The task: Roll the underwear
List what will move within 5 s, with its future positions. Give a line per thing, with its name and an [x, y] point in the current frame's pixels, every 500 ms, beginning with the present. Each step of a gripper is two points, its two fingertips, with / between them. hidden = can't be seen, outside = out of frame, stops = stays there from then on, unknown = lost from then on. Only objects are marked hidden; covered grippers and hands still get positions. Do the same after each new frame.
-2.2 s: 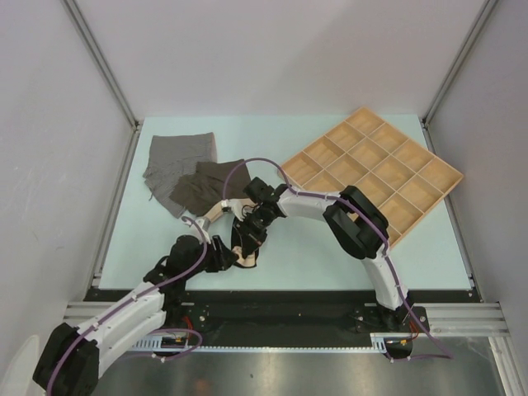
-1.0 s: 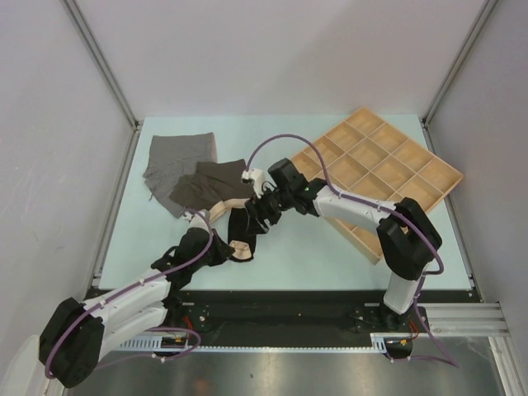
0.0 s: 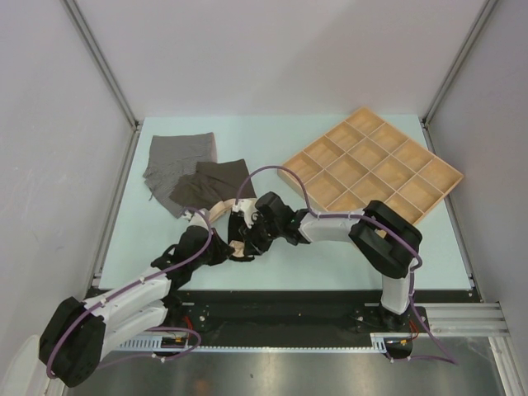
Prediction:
black underwear with beige waistband: [242, 234] [240, 231] [239, 227] [238, 226] [241, 229] [246, 243] [252, 248] [253, 251] [254, 250] [257, 249] [258, 246]
robot's left gripper: [232, 249]/[232, 249] [222, 249]/[233, 246] [218, 245]/[230, 240] [222, 238]/[232, 234] [234, 234]/[234, 234] [238, 252]/[238, 252] [240, 263]/[240, 263] [241, 266]/[241, 266] [239, 264]/[241, 263] [219, 247]/[234, 241] [220, 245]/[234, 242]
robot's right gripper: [244, 253]/[246, 250] [243, 240]/[243, 240] [244, 238]/[244, 238] [244, 239]/[244, 239] [244, 241]/[253, 232] [243, 268]/[252, 248] [236, 279]/[242, 258] [241, 281]/[248, 262] [245, 270]/[246, 269] [247, 266]/[248, 264] [253, 257]/[254, 255]

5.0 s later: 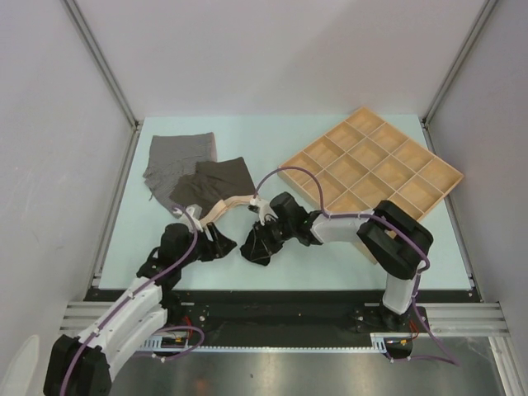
black underwear with beige waistband: [258, 246] [260, 244] [262, 242] [263, 240] [263, 238] [262, 239] [261, 240] [260, 239] [262, 236] [265, 237] [267, 237]
robot's left gripper: [222, 245]/[235, 243] [235, 242]/[245, 243] [243, 246]/[251, 248] [252, 246]/[252, 246] [254, 241]/[254, 241] [257, 239]/[257, 239] [258, 239]/[258, 239] [256, 236]/[256, 236] [227, 230]/[244, 227] [228, 238]/[244, 237] [241, 237]/[256, 238]
robot's right gripper: [253, 256]/[254, 255] [257, 253]/[258, 252] [258, 251]/[259, 250] [259, 249]/[261, 249] [267, 234]/[282, 227] [257, 257]/[267, 240] [257, 257]/[267, 238] [260, 242]/[263, 238] stops

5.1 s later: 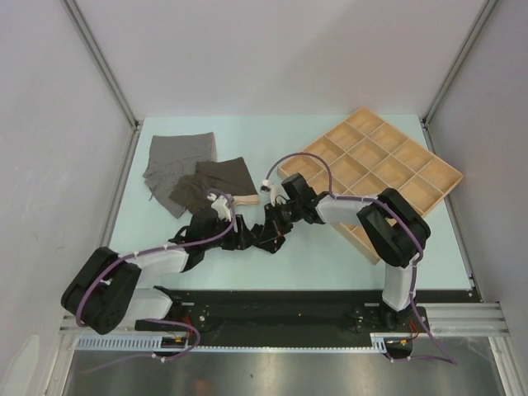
black underwear with beige waistband: [268, 238] [270, 236] [272, 234] [273, 233] [273, 233] [273, 233] [292, 207] [310, 190] [321, 187] stops
robot's left gripper: [243, 237]/[257, 238] [258, 232]/[259, 232] [260, 229]/[261, 229] [262, 228]/[262, 229] [262, 228]/[262, 229] [260, 228]/[262, 228] [235, 217]/[255, 217] [209, 192]/[234, 194] [201, 199]/[227, 200] [201, 199]/[226, 201] [197, 200]/[223, 201]
robot's right gripper: [262, 240]/[262, 240] [262, 237]/[265, 235] [259, 233]/[272, 226] [271, 225]/[287, 221] [267, 233]/[281, 230] [273, 232]/[273, 232] [294, 208]/[294, 208] [323, 179]/[323, 179] [325, 185]/[326, 185] [326, 188]/[327, 188] [318, 188]/[339, 180]

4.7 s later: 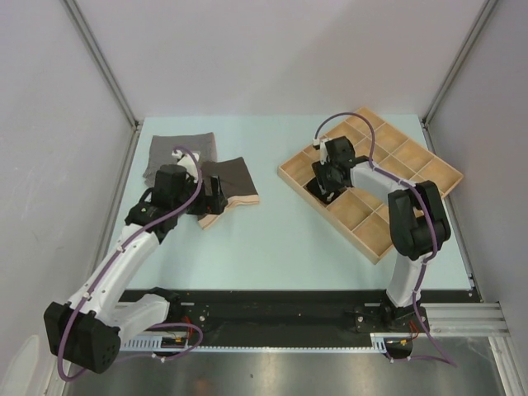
brown underwear with beige waistband: [214, 187] [214, 187] [214, 187] [214, 187] [219, 192] [227, 201] [235, 211] [242, 222] stops
robot's left gripper: [200, 200]/[226, 201] [195, 203]/[222, 201] [189, 225]/[210, 216] [195, 221]/[203, 216] [206, 223]/[206, 223] [246, 246]/[246, 246] [251, 260]/[273, 258] [214, 249]/[237, 239] [202, 262]/[224, 252] [203, 269]/[217, 262] [208, 270]/[214, 266]
robot's right gripper: [322, 189]/[333, 185] [320, 177]/[344, 168] [306, 171]/[332, 161] [296, 183]/[322, 171] [292, 186]/[317, 173] [282, 217]/[305, 204] [285, 245]/[306, 233] [261, 271]/[270, 256] [263, 270]/[270, 259] [265, 267]/[266, 266] [264, 269]/[265, 267]

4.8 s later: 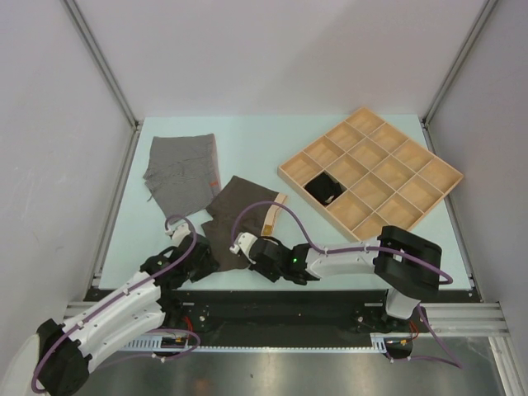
brown underwear with beige waistband: [243, 224] [243, 225] [243, 225] [243, 231] [243, 237] [247, 232] [249, 228] stops
robot's left gripper: [207, 270]/[217, 265] [210, 269]/[211, 268] [208, 258]/[208, 258] [195, 249]/[195, 249] [206, 226]/[206, 226] [232, 206]/[232, 206] [246, 196]/[246, 196] [243, 197]/[243, 197] stops
robot's right gripper: [264, 269]/[265, 267] [263, 270]/[264, 268] [259, 273]/[259, 273] [241, 291]/[241, 291] [248, 261]/[248, 261] [263, 242]/[263, 242] [275, 231]/[275, 231] [281, 222]/[281, 222] [280, 226]/[289, 220] [285, 228]/[288, 226] [282, 234]/[290, 229]

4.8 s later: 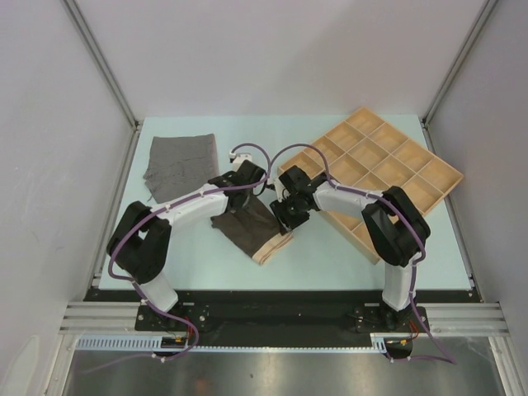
brown underwear with beige waistband: [251, 227] [250, 231] [249, 235] [243, 235] [237, 235] [237, 236] [237, 238] [237, 238] [237, 238] [250, 229] [256, 228]
robot's left gripper: [242, 201]/[242, 201] [231, 198]/[253, 198] [216, 249]/[239, 245] [220, 268]/[234, 262] [227, 267]/[228, 266] [227, 267]/[227, 267] [225, 269]/[225, 269] [226, 269]/[226, 269] [227, 269]/[227, 269] [250, 247]/[250, 247] [246, 256]/[246, 256]
robot's right gripper: [282, 233]/[290, 228] [286, 235]/[286, 235] [272, 250]/[272, 250] [266, 253]/[266, 253] [264, 254]/[266, 254] [259, 258]/[270, 258] [258, 258]/[271, 259] [258, 258]/[268, 259] [264, 259]/[264, 259] [291, 246]/[292, 246] [286, 247]/[298, 249]

